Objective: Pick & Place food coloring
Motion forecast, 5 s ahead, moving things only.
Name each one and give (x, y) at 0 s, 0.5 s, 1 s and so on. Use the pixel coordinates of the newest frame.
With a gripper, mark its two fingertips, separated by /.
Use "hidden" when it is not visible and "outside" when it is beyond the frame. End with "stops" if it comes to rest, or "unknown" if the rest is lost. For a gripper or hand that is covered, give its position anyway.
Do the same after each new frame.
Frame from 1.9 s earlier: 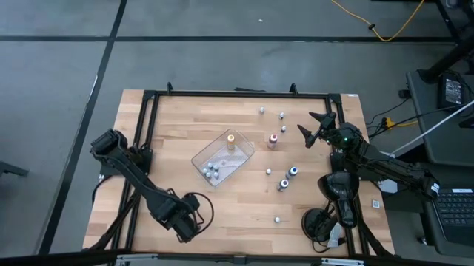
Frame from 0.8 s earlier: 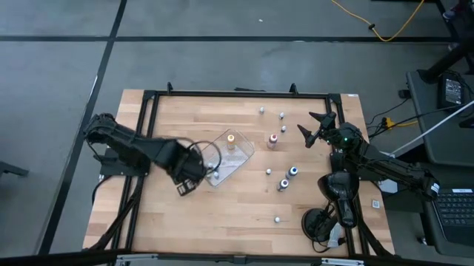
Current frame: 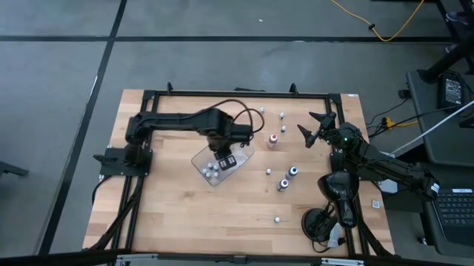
robot's left gripper: (219, 149)/(221, 154) (231, 146)/(232, 151) (236, 146)/(237, 151) (236, 146)/(235, 151) (237, 145)/(236, 151) (236, 143)/(235, 152) (237, 140)/(235, 151) (237, 135)/(238, 146) (211, 139)/(214, 157) (183, 160)/(184, 178) (175, 155)/(176, 172)

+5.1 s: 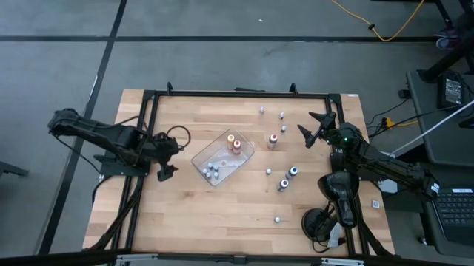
robot's left gripper: (175, 153)/(178, 169) (176, 144)/(181, 156) (180, 137)/(184, 143) (182, 129)/(185, 132) (182, 130)/(184, 133) (184, 136)/(185, 139) (187, 147)/(187, 149) stops

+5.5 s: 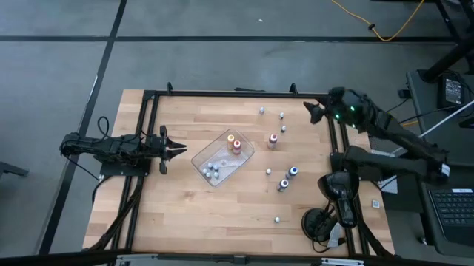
robot's right gripper: (303, 103)/(313, 98) (290, 94)/(302, 92) (272, 105)/(285, 101) (275, 111)/(287, 108) (275, 116)/(287, 113) (274, 116)/(285, 114) (276, 116)/(283, 115) (277, 116)/(281, 116) (274, 112)/(276, 111) (265, 103)/(267, 102) (250, 113)/(252, 111)

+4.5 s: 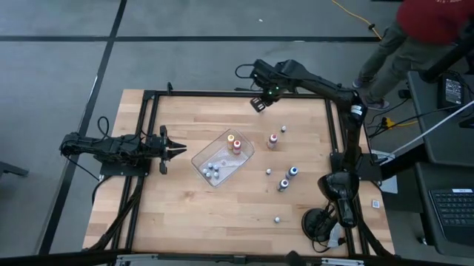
robot's right gripper: (265, 103)/(267, 102) (250, 113)/(252, 111) (233, 141)/(234, 138) (228, 160)/(229, 157) (217, 164)/(217, 162) (221, 170)/(221, 167) stops

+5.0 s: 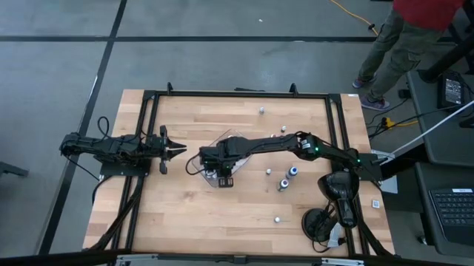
robot's right gripper: (221, 173)/(221, 168) (220, 161)/(221, 155) (224, 127)/(231, 117) (249, 97)/(258, 90) (252, 98)/(261, 92) (256, 104)/(265, 99) (257, 113)/(265, 108) (258, 115)/(265, 108) (259, 113)/(263, 109) (261, 113)/(262, 112) (255, 109)/(257, 108)

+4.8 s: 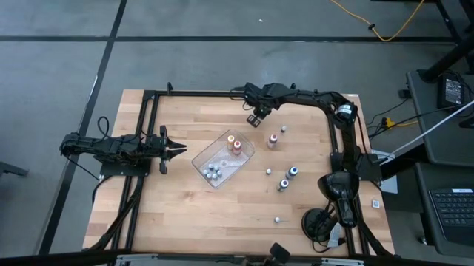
robot's right gripper: (259, 114)/(261, 112) (245, 104)/(247, 102) (233, 124)/(234, 121) (220, 147)/(221, 144) (216, 158)/(216, 156) (214, 160)/(214, 157) (215, 160)/(215, 158) (216, 163)/(216, 161) (216, 165)/(216, 160) (212, 155)/(212, 149) (220, 146)/(221, 140)

